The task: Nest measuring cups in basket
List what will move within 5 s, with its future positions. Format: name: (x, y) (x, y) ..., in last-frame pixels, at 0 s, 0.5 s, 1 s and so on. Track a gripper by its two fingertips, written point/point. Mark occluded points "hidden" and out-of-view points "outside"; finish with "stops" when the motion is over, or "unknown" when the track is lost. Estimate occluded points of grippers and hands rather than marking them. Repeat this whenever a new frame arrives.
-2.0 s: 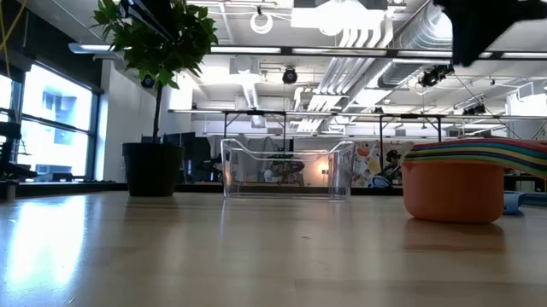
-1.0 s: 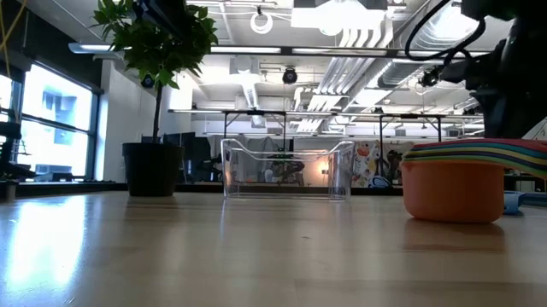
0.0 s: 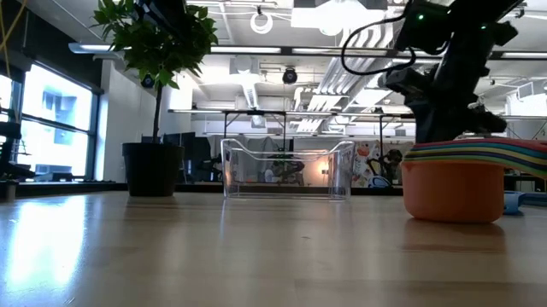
blue measuring cup: (489, 203) (489, 203) (489, 203) (489, 203) (490, 202) (491, 201) (490, 199) (489, 190) (488, 181) (468, 144) (461, 99)
robot's right gripper: (419, 154)/(427, 158) (405, 128)/(412, 130) (457, 159)/(465, 158) (471, 179)/(479, 177) (477, 189)/(485, 186) (480, 196)/(488, 193) (481, 196)/(487, 193) (484, 195)/(484, 195) (474, 174)/(474, 174) (451, 142)/(451, 142) (434, 89)/(434, 89)

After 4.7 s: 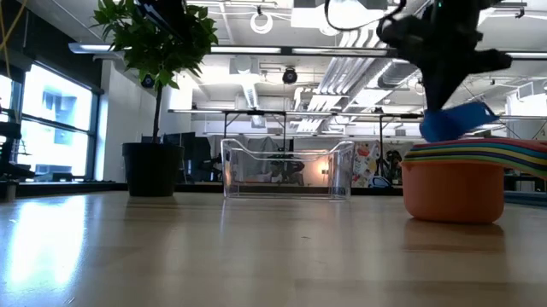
blue measuring cup: (455, 122) (466, 84) (479, 54) (479, 74) (480, 94) (480, 107) (480, 145) stops
robot's left gripper: (190, 42)/(191, 41) (190, 42)/(191, 41) (189, 45)/(191, 45) (189, 46)/(191, 46) (189, 46)/(191, 46) (189, 46)/(191, 46) (189, 46)/(191, 46) (189, 47)/(190, 45) (169, 29)/(170, 26) (141, 31)/(140, 26) (127, 45)/(124, 40)
robot's right gripper: (433, 114)/(433, 114) (437, 78)/(437, 78) (436, 56)/(436, 56) (450, 85)/(450, 85) (452, 100)/(452, 100) (444, 102)/(444, 102) (437, 103)/(449, 101) (431, 84)/(443, 83) (389, 25)/(402, 30) (387, 12)/(400, 18) (392, 10)/(404, 17)

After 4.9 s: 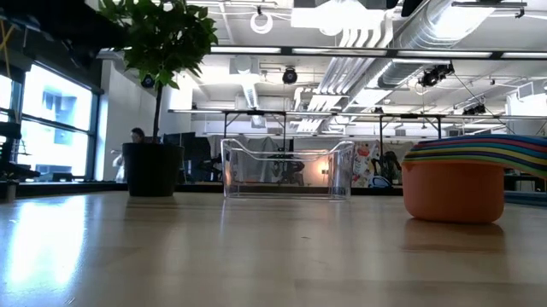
robot's left gripper: (130, 40)/(127, 34) (119, 67)/(116, 62) (112, 93)/(107, 89) stops
robot's right gripper: (391, 10)/(404, 17) (397, 9)/(409, 15) (401, 6)/(414, 14) outside/(425, 6) outside/(458, 1) (471, 25)/(493, 27) (482, 44)/(518, 46) (474, 118)/(538, 120) (461, 171)/(524, 173) (481, 181)/(542, 179) (499, 181)/(532, 179)

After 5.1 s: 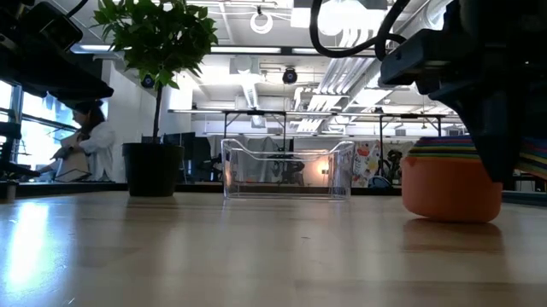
blue measuring cup: (477, 146) (475, 145) (467, 139) (430, 131) (394, 123) (358, 115) (338, 92) (315, 91) (305, 108) (298, 129) (291, 151)
stack of colorful measuring cups with orange base: (465, 177) (463, 176) (455, 172) (421, 161) (386, 149) (352, 137) (332, 113) (312, 109) (302, 125) (294, 145) (286, 165)
robot's right gripper: (500, 181)/(533, 179) (503, 181)/(534, 180) (490, 174)/(522, 174) (460, 164)/(488, 165) (403, 163)/(425, 166) (376, 139)/(392, 140) (358, 112)/(370, 114) (337, 107)/(345, 109) (314, 116)/(319, 117) (311, 135)/(314, 135) (309, 163)/(311, 163)

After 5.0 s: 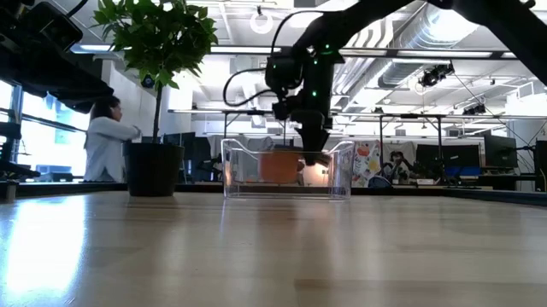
stack of colorful measuring cups with orange base: (286, 165) (286, 170) (286, 175) stops
robot's right gripper: (309, 163)/(311, 163) (312, 169)/(315, 168) (310, 173)/(313, 172) (308, 177)/(311, 177) (304, 164)/(313, 165) (292, 90)/(301, 97) (347, 65)/(351, 76) (408, 73)/(407, 90) (425, 111)/(421, 127) (422, 130)/(419, 142) (420, 128)/(422, 146)

